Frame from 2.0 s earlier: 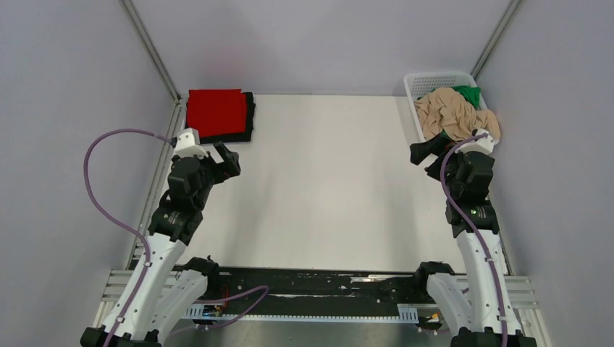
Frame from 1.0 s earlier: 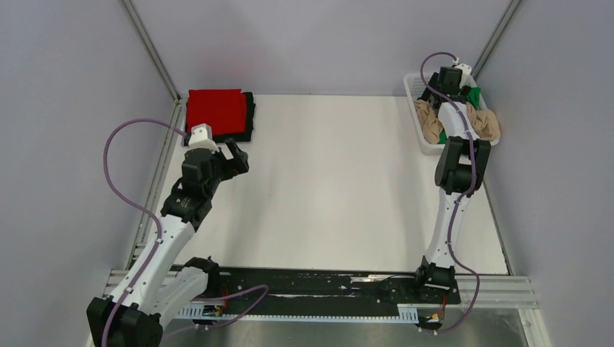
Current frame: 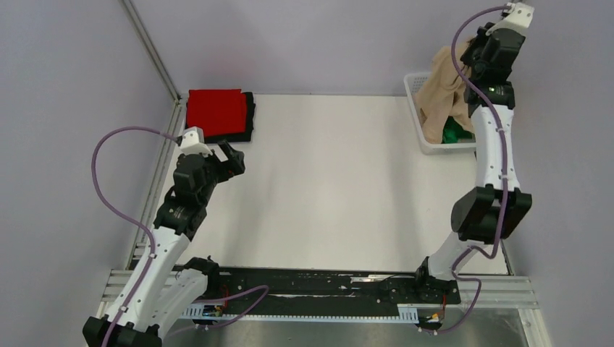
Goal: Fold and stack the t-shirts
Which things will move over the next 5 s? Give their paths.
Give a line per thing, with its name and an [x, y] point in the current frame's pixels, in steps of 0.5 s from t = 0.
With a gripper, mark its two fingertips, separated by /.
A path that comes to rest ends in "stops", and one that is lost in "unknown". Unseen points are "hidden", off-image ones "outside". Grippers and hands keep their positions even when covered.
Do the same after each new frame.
tan t-shirt: [447, 90] [362, 111] [313, 171] [331, 189] [333, 191] [333, 191] [334, 189] [329, 187] [323, 185] [312, 152] [330, 153]
robot's left gripper: [216, 160]/[241, 152] [217, 163]/[242, 155] [213, 172]/[238, 162] [236, 189]/[260, 182] [271, 242]/[293, 242] [285, 237]/[292, 237] [289, 233]/[289, 233] [271, 205]/[271, 205] [262, 196]/[262, 196] [218, 120]/[218, 120] [119, 96]/[119, 96]
robot's right gripper: [474, 42]/[475, 43] [372, 50]/[373, 49] [357, 108]/[358, 108] [400, 164]/[420, 183] [403, 174]/[423, 193] [401, 181]/[422, 199] [398, 190]/[419, 208] [380, 222]/[397, 232] [389, 219]/[390, 219] [432, 117]/[433, 118] [540, 88]/[541, 88]

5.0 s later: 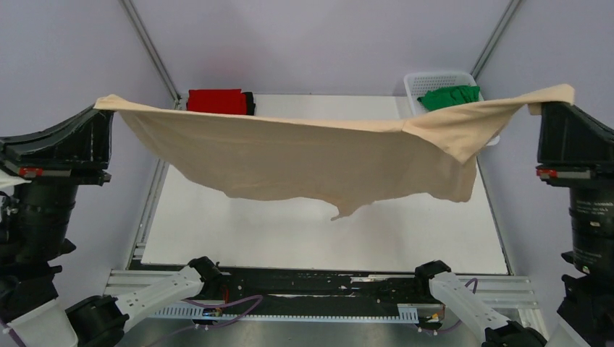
tan t-shirt: [331, 153] [334, 192] [323, 205] [324, 210] [324, 210] [324, 206] [324, 200] [324, 199] stops
robot's left gripper: [115, 96]/[115, 96] [153, 72]/[153, 72] [227, 119]/[234, 120] [236, 125]/[261, 123] [252, 180]/[274, 175] [248, 182]/[270, 177] [247, 180]/[270, 175] [245, 175]/[268, 169] [245, 174]/[268, 168] [245, 176]/[267, 170] [246, 166]/[268, 160]
robot's right gripper: [548, 89]/[549, 89] [530, 56]/[531, 56] [406, 108]/[411, 109] [375, 120]/[399, 131] [359, 148]/[379, 158] [352, 134]/[371, 143] [333, 104]/[351, 111] [338, 96]/[357, 100] [341, 121]/[361, 128] [335, 104]/[354, 109] [359, 127]/[384, 133]

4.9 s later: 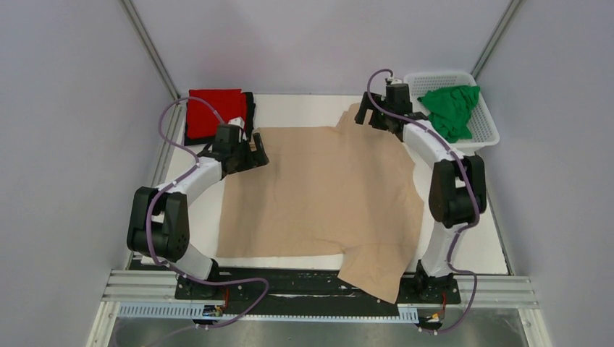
tan t-shirt: [325, 196] [327, 191] [331, 179] stops
robot's left gripper: [245, 167]/[268, 160] [255, 164]/[276, 157] [258, 139]/[278, 131] [257, 141]/[278, 134] [227, 195]/[252, 185] [221, 231]/[237, 215] [228, 214]/[232, 209] [228, 206]/[228, 206] [222, 210]/[222, 210] stops
robot's right gripper: [357, 120]/[381, 125] [368, 163]/[392, 171] [371, 141]/[394, 150] [371, 138]/[395, 147] [384, 150]/[408, 162] [384, 153]/[409, 165] [387, 154]/[412, 167] [389, 169]/[415, 182] [362, 244]/[385, 250] [369, 255]/[384, 259] [375, 259]/[376, 260]

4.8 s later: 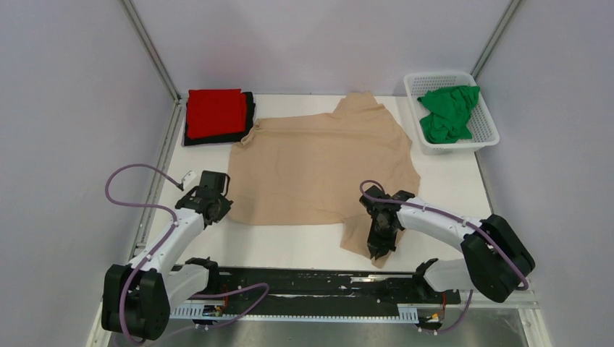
tan t-shirt: [333, 173] [331, 177] [327, 175] [326, 165] [326, 159] [326, 158] [326, 158] [327, 174] [327, 195] [326, 206] [326, 206]
robot's left gripper: [223, 209]/[223, 209] [216, 221]/[216, 221] [226, 210]/[226, 210] [224, 184]/[224, 184] [222, 176]/[222, 176] [214, 170]/[229, 150] [233, 163]/[251, 147] [249, 179]/[268, 166] [242, 217]/[261, 203] [241, 204]/[262, 190] [245, 163]/[269, 160]
robot's right gripper: [373, 257]/[374, 257] [378, 270]/[379, 270] [371, 231]/[372, 231] [375, 188]/[376, 188] [376, 164]/[377, 165] [366, 131]/[381, 137] [364, 158]/[387, 167] [362, 177]/[386, 186] [367, 208]/[391, 223] [372, 203]/[396, 218] [375, 190]/[400, 201]

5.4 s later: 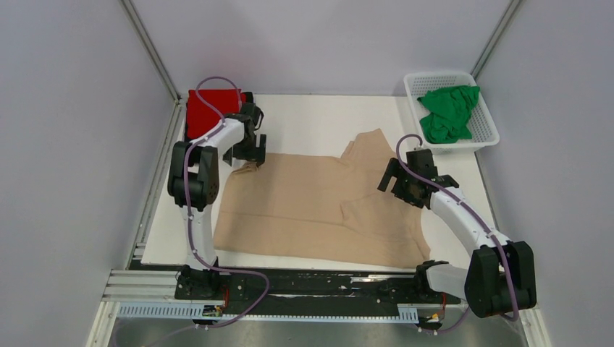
tan t-shirt: [326, 206] [326, 206] [326, 206] [326, 206] [326, 206] [326, 206] [326, 206] [326, 206] [324, 210] [322, 218] [321, 223]
robot's left gripper: [232, 165]/[256, 166] [204, 153]/[228, 148] [229, 151]/[247, 145] [237, 151]/[244, 149] [241, 154]/[241, 154] [237, 153]/[237, 153] [241, 158]/[241, 158] [240, 157]/[240, 157] [235, 167]/[235, 167] [223, 177]/[223, 177] [218, 190]/[218, 190]
robot's right gripper: [380, 188]/[405, 199] [382, 184]/[408, 196] [379, 177]/[404, 188] [380, 176]/[405, 187] [379, 161]/[403, 172] [372, 129]/[396, 137] [367, 124]/[383, 127] [376, 133]/[377, 133] [382, 150]/[382, 150] [392, 183]/[393, 183] [385, 227]/[386, 227]

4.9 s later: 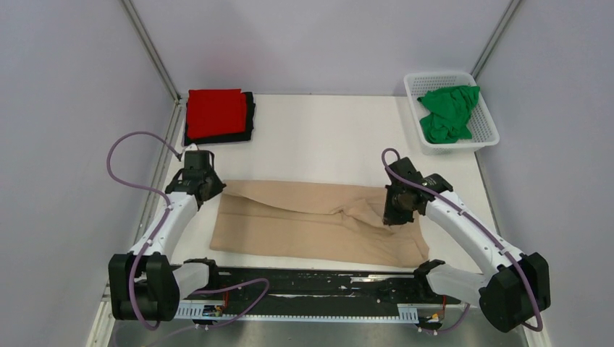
tan t-shirt: [321, 222] [320, 223] [320, 223] [320, 223] [320, 223] [320, 211] [321, 185] [330, 175] stops
robot's left gripper: [218, 188]/[218, 188] [198, 207]/[221, 191] [219, 193]/[240, 178] [219, 189]/[241, 175] [261, 191]/[282, 184] [271, 203]/[290, 195] [303, 211]/[324, 205] [315, 207]/[335, 207] [280, 228]/[303, 231] [277, 246]/[293, 246] [288, 247]/[289, 247]
robot's right gripper: [386, 223]/[387, 223] [360, 248]/[387, 254] [346, 211]/[373, 216] [318, 238]/[343, 232] [358, 224]/[382, 238] [368, 200]/[387, 220] [343, 114]/[360, 127] [338, 115]/[358, 122] [353, 181]/[379, 189] [351, 238]/[373, 247] [353, 251]/[364, 256]

